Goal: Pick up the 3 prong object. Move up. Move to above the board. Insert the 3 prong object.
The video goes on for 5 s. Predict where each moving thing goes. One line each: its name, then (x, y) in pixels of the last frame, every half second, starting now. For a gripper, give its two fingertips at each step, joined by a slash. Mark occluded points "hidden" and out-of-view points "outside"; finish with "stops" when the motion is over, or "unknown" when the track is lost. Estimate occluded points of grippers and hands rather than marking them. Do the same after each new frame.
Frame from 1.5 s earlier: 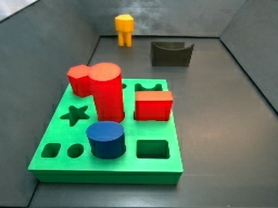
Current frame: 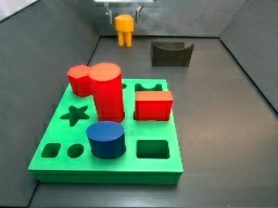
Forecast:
orange three-prong peg: (125, 30) (124, 30) (126, 29) (127, 29) (127, 19) (125, 10) (123, 3) hidden hidden hidden hidden
gripper: (136, 24)/(114, 24) (131, 28)/(118, 28) (131, 27)/(121, 28) (131, 27)/(122, 28) (132, 16)/(122, 17) (131, 7)/(120, 7) outside outside outside outside outside

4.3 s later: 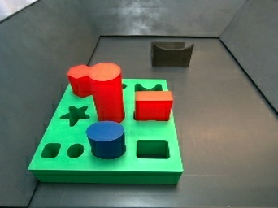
orange three-prong peg: hidden hidden hidden hidden (117, 33) (116, 48) (115, 60) (113, 67) (113, 74) (114, 79) (113, 80)
gripper: outside outside outside outside (129, 28)/(110, 24) (124, 50)/(107, 46) (124, 64)/(108, 58) (122, 68)/(107, 62) (122, 81)/(108, 75) (120, 83)/(107, 77) (118, 86)/(105, 81)

